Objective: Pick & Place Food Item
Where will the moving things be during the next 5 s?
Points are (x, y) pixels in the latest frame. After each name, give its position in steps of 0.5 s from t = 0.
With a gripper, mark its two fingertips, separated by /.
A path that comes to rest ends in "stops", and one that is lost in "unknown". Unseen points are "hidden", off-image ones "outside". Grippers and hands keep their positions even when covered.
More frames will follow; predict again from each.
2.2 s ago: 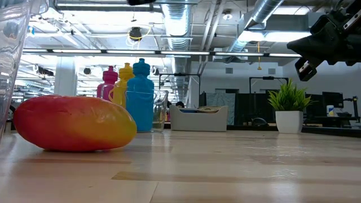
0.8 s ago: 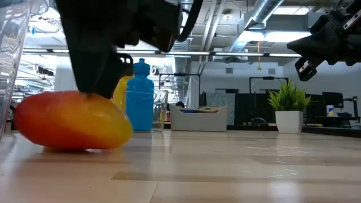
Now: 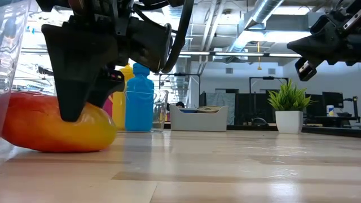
red and yellow mango: (58, 122) (125, 95) hidden hidden hidden hidden hidden hidden hidden hidden hidden
robot's left gripper: (84, 131)/(70, 122) (143, 106)/(153, 87) outside outside outside outside outside outside outside outside outside

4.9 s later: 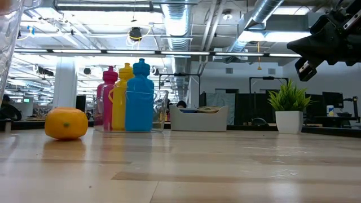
orange oblong fruit: (67, 123) (67, 123) (67, 123) (67, 123) (67, 123) (67, 123) (67, 123) (68, 123) (69, 123) (72, 121) (105, 99)
robot's left gripper: outside outside outside (123, 35)/(111, 13) (106, 73)/(88, 59) (91, 103)/(60, 96) (88, 103)/(48, 93) (87, 102)/(48, 91) (90, 125)/(52, 116) (92, 134)/(57, 128) (124, 114)/(107, 109)

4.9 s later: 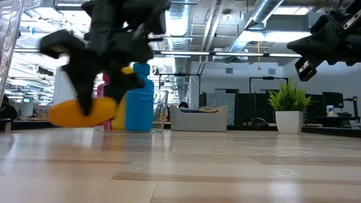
orange oblong fruit: (83, 112) (173, 58) hidden hidden hidden hidden hidden hidden hidden hidden hidden
large clear plastic container: (7, 58) (7, 58) (7, 58) (8, 58) (13, 63) (17, 68) (20, 72) stops
robot's left gripper: (106, 121)/(86, 117) (213, 38)/(219, 14) outside outside outside outside outside outside outside outside outside

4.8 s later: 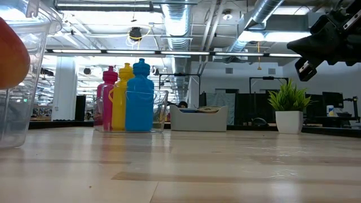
robot's left gripper: outside outside outside outside (79, 12)/outside (73, 18)/outside (73, 36)/(51, 23) (83, 36)/(66, 29) stops

